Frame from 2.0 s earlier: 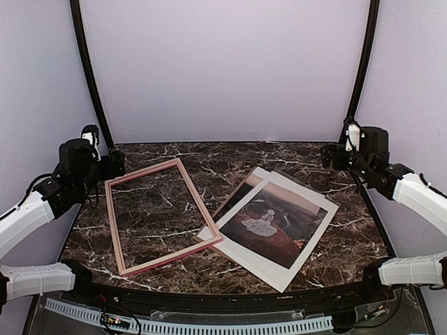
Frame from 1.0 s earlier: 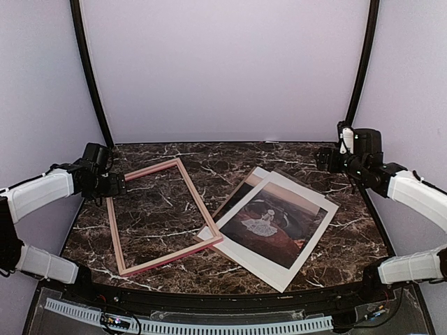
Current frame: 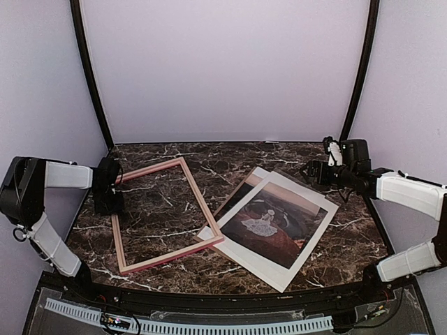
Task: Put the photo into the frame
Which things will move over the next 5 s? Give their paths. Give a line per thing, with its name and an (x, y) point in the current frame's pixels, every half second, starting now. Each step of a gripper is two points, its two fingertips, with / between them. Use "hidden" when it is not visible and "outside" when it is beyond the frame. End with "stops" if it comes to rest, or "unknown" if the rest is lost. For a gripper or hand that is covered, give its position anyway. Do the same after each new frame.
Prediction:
pink wooden picture frame: (159, 210) (159, 205) (153, 202) (165, 205) (172, 211) stops
clear plastic sheet: (273, 220) (273, 220) (273, 220) (277, 220) (283, 220) (283, 220) (283, 220) (283, 220) (285, 219) (281, 219) (281, 219)
white mat border: (275, 225) (275, 225) (275, 225) (280, 224) stops
photo of woman in white dress: (264, 218) (264, 218) (264, 218) (270, 219) (276, 220) stops
brown backing board: (261, 219) (261, 219) (261, 219) (267, 220) (274, 221) stops
robot's left gripper: (111, 213)/(119, 212) (117, 196)/(124, 197) (114, 188)/(120, 190) (127, 191)/(133, 193) (126, 197)/(144, 200) (190, 175)/(210, 180) (241, 207)/(258, 212) (243, 209)/(261, 212) (245, 213)/(261, 212) stops
robot's right gripper: (300, 170)/(322, 173) (300, 173)/(321, 176) (301, 178)/(323, 181) (304, 187)/(326, 191) (323, 200)/(346, 208) (324, 212)/(345, 223) (322, 211)/(340, 221) (320, 210)/(336, 220) (324, 210)/(336, 219) (322, 209)/(332, 217) (322, 207)/(332, 215)

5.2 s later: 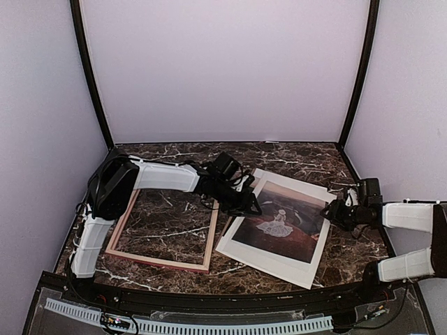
pink wooden picture frame: (172, 211) (172, 211) (172, 211) (172, 211) (172, 211) (172, 211) (173, 211) (190, 209) (191, 211) stops
clear plastic sheet: (281, 219) (280, 218) (272, 209) (220, 181) (168, 146) (160, 140) (154, 138) (162, 154) (170, 157) (179, 164) (195, 186)
white mat border: (282, 223) (283, 223) (283, 223) (283, 223) (283, 223) (284, 223) (284, 223) (293, 222) (296, 222) stops
photo of woman in white dress: (277, 220) (277, 220) (277, 220) (277, 220) (277, 220) (277, 220) (278, 220) (287, 219) (290, 218) stops
brown backing board: (274, 221) (274, 221) (274, 221) (274, 221) (274, 221) (274, 221) (275, 221) (285, 220) (288, 219) stops
robot's left gripper: (249, 215)/(260, 213) (254, 212)/(259, 211) (252, 207)/(253, 207) (200, 149)/(201, 148) (145, 112)/(146, 111) (127, 103)/(128, 102) (133, 106)/(133, 106) (142, 127)/(143, 127) (150, 128)/(150, 128) (157, 131)/(157, 131) (174, 154)/(175, 154)
robot's right gripper: (321, 212)/(331, 220) (320, 214)/(329, 221) (323, 198)/(336, 207) (315, 186)/(330, 195) (241, 195)/(259, 197) (206, 214)/(223, 212) (214, 214)/(224, 212) (233, 211)/(241, 210) (235, 212)/(242, 210) (235, 212)/(245, 209) (264, 185)/(275, 185)

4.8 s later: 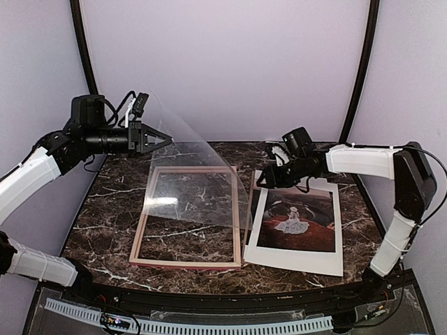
clear plastic sheet: (193, 178) (199, 204) (198, 209) (196, 210) (195, 211) stops
robot's left gripper: (170, 141)/(171, 140) (174, 188)/(175, 187) (170, 202)/(170, 202) (164, 202)/(165, 202) (163, 202)/(164, 202) (162, 203)/(163, 203) (161, 202)/(162, 202) (159, 204)/(160, 203) stops
robot's right gripper: (257, 185)/(268, 185) (268, 189)/(280, 189) (269, 193)/(281, 192) (270, 196)/(283, 196) (269, 201)/(285, 199) stops

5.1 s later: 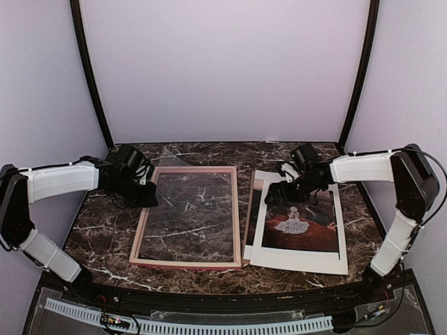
robot's left gripper: (156, 204)/(157, 204) (157, 204)/(158, 204) (158, 207)/(161, 207) (153, 208)/(165, 206) (147, 209)/(165, 207) (143, 206)/(162, 205) (137, 201)/(157, 201) (137, 192)/(155, 192) (137, 193)/(154, 194) (141, 196)/(158, 197) (138, 187)/(155, 186)

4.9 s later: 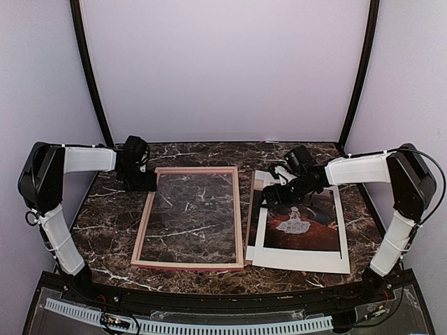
pink wooden picture frame: (192, 214) (192, 214) (191, 214) (191, 214) (191, 215) (191, 215) (191, 215) (188, 214) (181, 210) stops
clear plastic sheet: (192, 214) (192, 214) (191, 214) (191, 214) (191, 215) (191, 215) (191, 215) (188, 214) (181, 210) stops
robot's left gripper: (139, 189)/(156, 188) (137, 183)/(153, 183) (137, 184)/(153, 184) (137, 185)/(153, 185) (138, 190)/(155, 190) (137, 191)/(153, 191) (138, 207)/(152, 207) (141, 208)/(148, 208) (132, 200)/(140, 200) (136, 182)/(153, 181) (210, 188)/(229, 192)
robot's right gripper: (259, 205)/(280, 202) (258, 207)/(278, 204) (256, 208)/(277, 205) (255, 207)/(276, 205) (255, 207)/(276, 204) (255, 207)/(276, 204) (255, 207)/(276, 204) (262, 208)/(283, 205) (288, 201)/(312, 201) (325, 204)/(348, 212) (327, 210)/(348, 220)

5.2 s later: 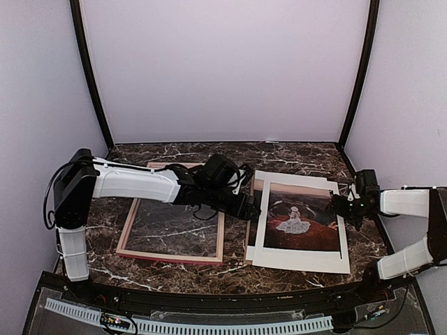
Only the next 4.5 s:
white mat border: (302, 221) (300, 219) (299, 217) (297, 215) (296, 213) (295, 212) (295, 212) (295, 210) (294, 204) (293, 197)
robot's left gripper: (241, 207)/(259, 212) (254, 219)/(271, 225) (256, 221)/(273, 225) (257, 221)/(273, 224) (257, 221)/(273, 224) (257, 221)/(273, 224) (257, 221)/(273, 224) (256, 220)/(273, 225) (252, 200)/(273, 206) (246, 187)/(266, 191)
robot's right gripper: (326, 209)/(346, 219) (325, 209)/(343, 218) (328, 209)/(342, 218) (327, 209)/(337, 216) (327, 208)/(335, 213) (321, 214)/(329, 218) (326, 214)/(329, 215) (329, 211)/(330, 211) (328, 206)/(328, 207) (325, 205)/(325, 205)

